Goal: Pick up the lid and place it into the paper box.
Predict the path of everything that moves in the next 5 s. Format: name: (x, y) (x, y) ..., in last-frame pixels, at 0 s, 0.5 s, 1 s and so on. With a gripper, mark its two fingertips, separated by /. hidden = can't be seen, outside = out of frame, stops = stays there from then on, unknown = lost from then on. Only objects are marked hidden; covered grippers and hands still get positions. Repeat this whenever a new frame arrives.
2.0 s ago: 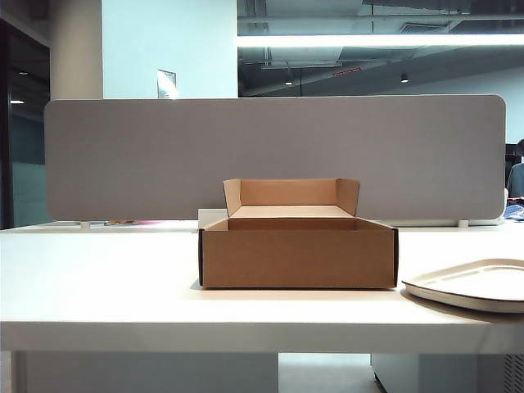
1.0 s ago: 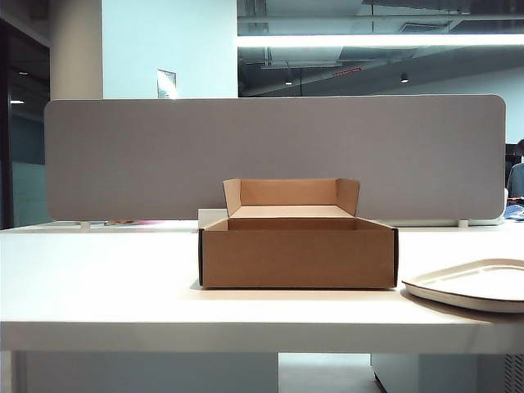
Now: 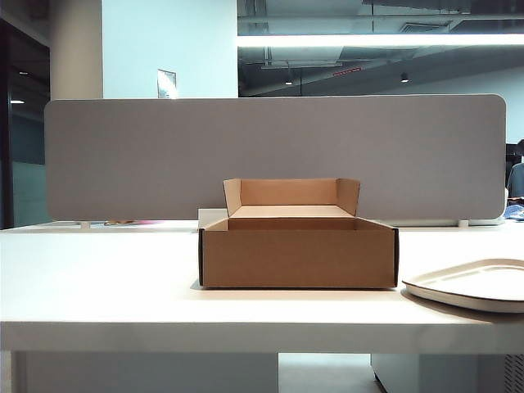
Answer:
beige oblong lid: (490, 285) (490, 285) (490, 285) (490, 285) (490, 285) (490, 285) (490, 285) (490, 285) (476, 284) (480, 275) (478, 235)
robot's right gripper: outside outside outside (514, 142)/(515, 142) outside outside outside outside outside outside outside

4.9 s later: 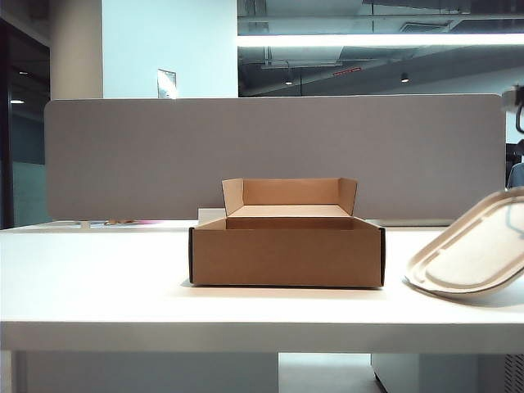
beige oblong lid: (480, 242) (463, 167) (368, 126) (318, 174) (295, 241) (292, 245) stops
robot's right gripper: outside outside (426, 86)/(428, 87) (345, 155)/(346, 155) (341, 182)/(352, 183) (349, 179)/(350, 179) (364, 126)/(365, 126) (446, 120)/(447, 120) (513, 133)/(514, 133) outside outside

